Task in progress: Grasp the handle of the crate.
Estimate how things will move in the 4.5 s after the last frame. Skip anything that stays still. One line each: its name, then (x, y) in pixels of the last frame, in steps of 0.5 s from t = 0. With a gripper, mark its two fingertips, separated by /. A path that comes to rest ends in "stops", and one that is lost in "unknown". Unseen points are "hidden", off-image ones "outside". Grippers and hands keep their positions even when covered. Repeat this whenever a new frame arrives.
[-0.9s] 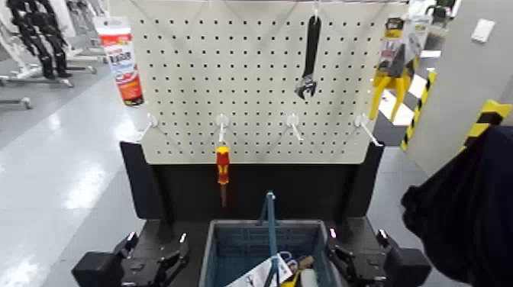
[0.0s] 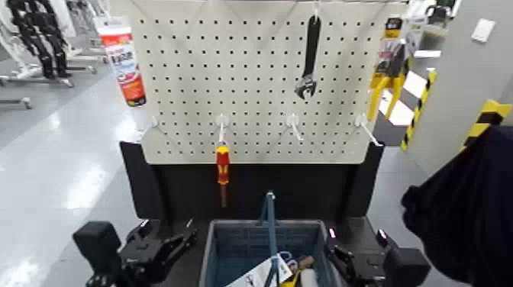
blue-gray crate with handle: (270, 257) (270, 257) (270, 257) (270, 257) (270, 257) (271, 257) (275, 254) (277, 256) (280, 260) (280, 262)
left gripper: (147, 222)/(192, 225) (183, 237)/(216, 223) (221, 243)/(240, 221) (244, 236)/(259, 213) (258, 236)/(272, 215) (271, 234)/(283, 219) (279, 232)/(286, 224) (284, 236)/(291, 228) (288, 243)/(295, 236) (289, 246)/(296, 240)

